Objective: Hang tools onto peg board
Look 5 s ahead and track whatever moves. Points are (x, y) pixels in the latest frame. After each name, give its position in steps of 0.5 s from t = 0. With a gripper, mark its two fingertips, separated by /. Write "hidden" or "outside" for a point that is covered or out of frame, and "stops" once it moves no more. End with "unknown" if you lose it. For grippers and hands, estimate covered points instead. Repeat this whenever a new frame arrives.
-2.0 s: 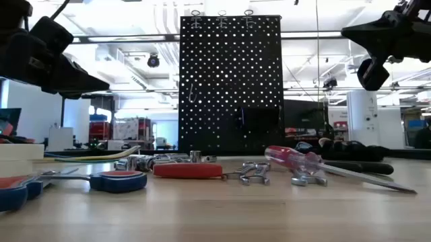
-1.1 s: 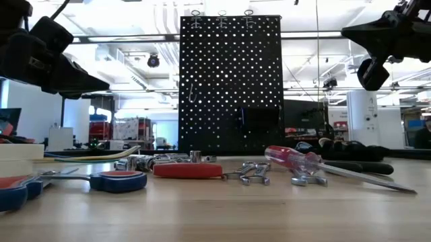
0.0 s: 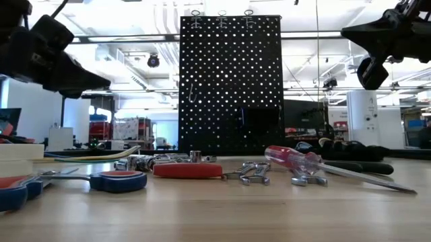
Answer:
robot's left gripper: (109, 83)/(109, 83) (114, 39)/(114, 39) (114, 36)/(114, 36) (117, 64)/(117, 64) (108, 104)/(108, 104) (103, 130)/(103, 130) (100, 125)/(100, 125) (91, 107)/(91, 107) (98, 91)/(98, 91) (101, 91)/(101, 91) (102, 102)/(102, 102)
robot's right gripper: (341, 33)/(341, 33) (339, 37)/(339, 37) (336, 82)/(336, 82) (324, 101)/(324, 101) (311, 122)/(311, 122) (295, 133)/(295, 134) (260, 105)/(265, 120) (274, 110)/(291, 127) (271, 151)/(286, 160) (284, 144)/(289, 153) (270, 136)/(273, 139)

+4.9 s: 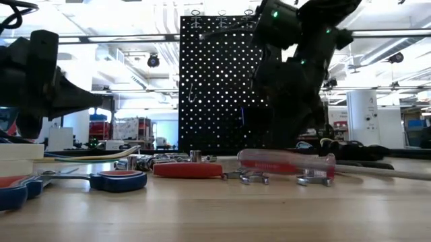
screwdriver with red and clear handle: (330, 167) (333, 167) (333, 167) (332, 166) (304, 112) (246, 8) (246, 0) (248, 0) stops
robot's left gripper: (102, 102)/(102, 102) (102, 108)/(102, 108) (113, 84)/(113, 84) (119, 73)/(119, 73) (121, 74)/(121, 74) (121, 61)/(121, 61) (121, 61)/(121, 61) (123, 68)/(123, 68) stops
robot's right gripper: (276, 147)/(279, 149) (265, 120)/(265, 126) (277, 161)/(271, 163) (278, 179)/(276, 178) (249, 104)/(249, 107) outside outside outside outside outside outside

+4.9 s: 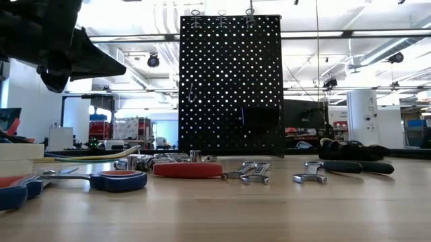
red T-handle hex key: (187, 168) (187, 168) (187, 168) (187, 168) (187, 168) (187, 168) (187, 168) (187, 168) (187, 168) (188, 167) (196, 136)
robot's left gripper: (125, 70)/(125, 70) (125, 70)/(125, 70) (125, 70)/(125, 70) (125, 70)/(125, 70) (125, 70)/(125, 70) (126, 73)/(126, 73) (129, 58)/(129, 58) (148, 30)/(148, 17) (158, 54)/(160, 47) (157, 72)/(160, 70) (157, 56)/(161, 52)
robot's right gripper: outside outside outside outside outside outside (251, 20)/(252, 38) (225, 78)/(230, 96) (190, 144)/(205, 151) (195, 180)/(207, 178) (215, 157)/(216, 158)

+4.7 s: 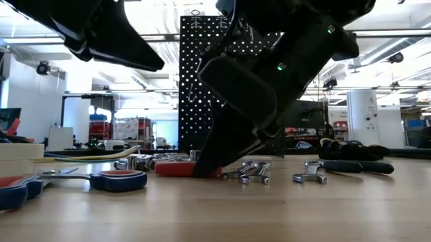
red T-handle hex key: (189, 167) (200, 116) (212, 65) (224, 15) (218, 10) (214, 5) (212, 3) hidden hidden hidden hidden
robot's left gripper: (157, 66)/(162, 64) (155, 39)/(158, 35) outside outside outside outside outside outside outside outside outside
robot's right gripper: (202, 175)/(208, 174) (221, 110)/(222, 113) outside/(260, 1) outside outside outside outside outside outside/(290, 10) (290, 49)/(291, 59) (290, 62)/(291, 68)

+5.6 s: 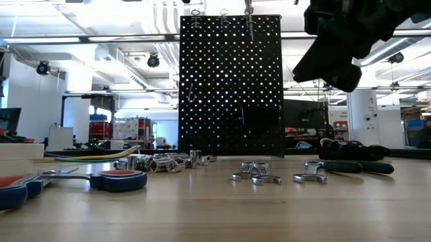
red T-handle hex key: (224, 0) (224, 1) (222, 7) (221, 14) stops
robot's left gripper: outside outside outside (219, 4)/outside (205, 4)/outside outside (152, 26)/(152, 18) (141, 67)/(139, 58) (155, 101)/(156, 96) (160, 118)/(164, 113) (170, 107)/(173, 101)
robot's right gripper: (295, 75)/(296, 79) (291, 72)/(291, 75) (291, 64)/(291, 68) (291, 63)/(292, 67) (291, 63)/(292, 67) (293, 63)/(293, 67) (289, 56)/(289, 61) (291, 59)/(291, 68) (326, 112)/(327, 117) (326, 161)/(328, 163) (295, 128)/(295, 129)

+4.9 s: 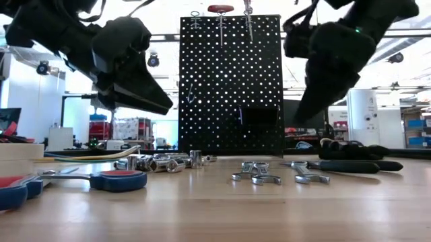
large silver wrench: (306, 173) (306, 173) (318, 164) (307, 143) (262, 61) (235, 46) (221, 37) (219, 35) (218, 38) (215, 44) (192, 46)
black-handled pliers: (344, 166) (344, 166) (344, 166) (342, 166) (335, 165) stops
robot's left gripper: (167, 111)/(171, 105) (171, 104)/(175, 98) (169, 106)/(173, 100) (168, 107)/(172, 102) (200, 59)/(203, 49) (204, 54)/(208, 44) (206, 49)/(209, 38) (208, 45)/(211, 33) (217, 49)/(222, 37) (237, 57)/(238, 55) (209, 54)/(209, 54)
robot's right gripper: (296, 123)/(296, 124) (297, 155)/(294, 153) (300, 177)/(297, 175) (284, 139)/(284, 139) (264, 44)/(264, 44) (243, 35)/(243, 35) (232, 20)/(232, 20) (232, 19)/(232, 19) (230, 22)/(230, 22) stops

